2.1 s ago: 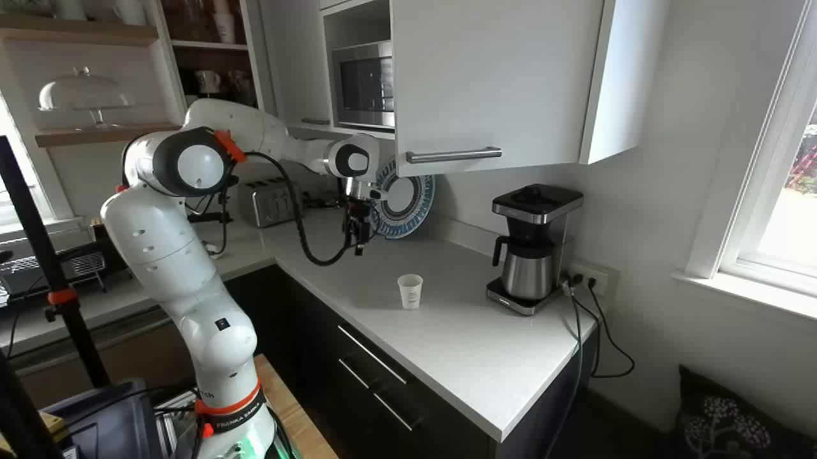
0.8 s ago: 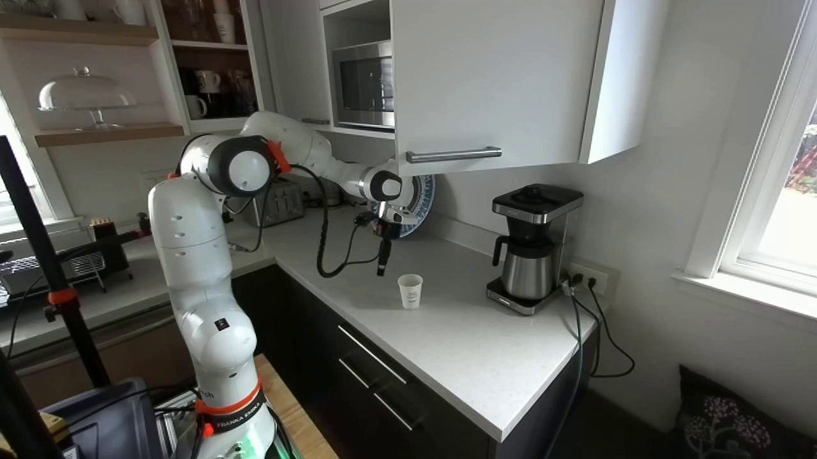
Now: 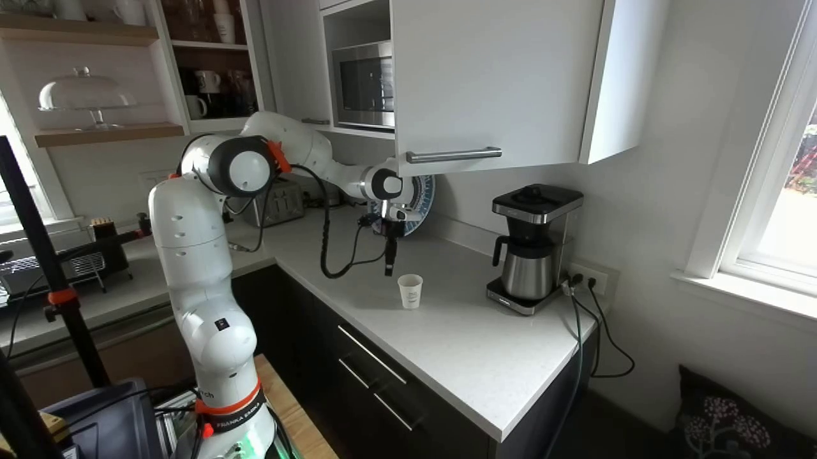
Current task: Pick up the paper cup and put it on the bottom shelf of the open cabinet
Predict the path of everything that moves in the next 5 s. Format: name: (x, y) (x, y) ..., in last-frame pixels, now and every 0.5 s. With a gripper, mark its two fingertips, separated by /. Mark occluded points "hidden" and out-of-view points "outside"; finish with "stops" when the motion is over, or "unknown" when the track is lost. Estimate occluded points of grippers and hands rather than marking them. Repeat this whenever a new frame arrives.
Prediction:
white paper cup: (410, 291) (410, 291) (414, 293) (414, 293) (414, 293) (414, 290) (414, 274) (418, 252) (425, 228) (426, 224) hidden
gripper: (389, 276)/(390, 269) (408, 282)/(406, 275) (410, 287)/(410, 278) (413, 287)/(413, 277) (411, 298)/(412, 288) (409, 297)/(410, 293) (411, 285)/(411, 285) (414, 251)/(414, 250) (422, 223)/(422, 222) (423, 221)/(423, 221) (435, 193)/(435, 193)

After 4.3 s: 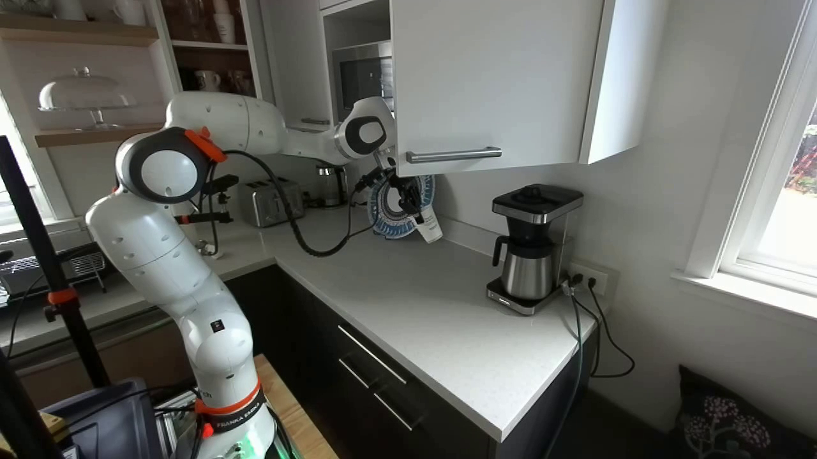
gripper: (422, 223)/(422, 223) (431, 207)/(431, 206) (443, 163)/(443, 163) (456, 131)/(456, 130) (458, 124)/(459, 123) (464, 98)/(464, 97) (477, 95)/(478, 94) (480, 102)/(480, 101) (484, 104)/(484, 103) (487, 109)/(491, 103) (490, 112)/(503, 93)

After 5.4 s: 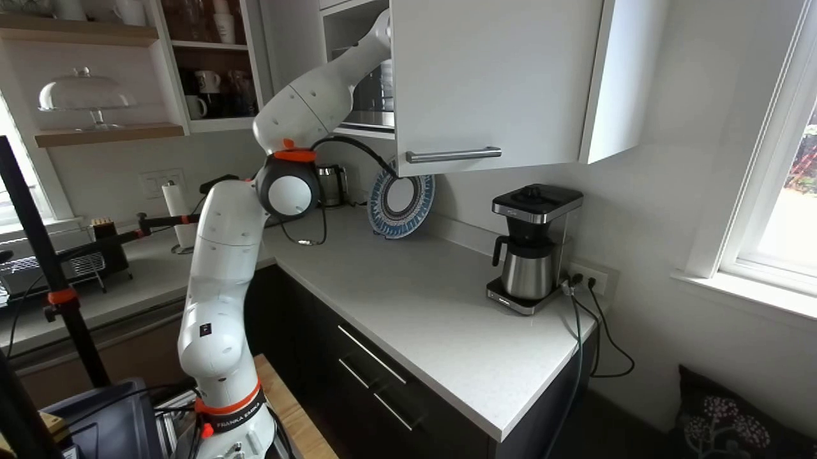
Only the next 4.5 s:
gripper: (499, 114)/(510, 99) (502, 110)/(511, 97) (507, 101)/(508, 99) (506, 97)/(511, 88) (500, 101)/(512, 77) (475, 95)/(483, 73) (450, 79)/(453, 62) (433, 65)/(434, 51) (420, 58)/(424, 51) (397, 57)/(403, 53)

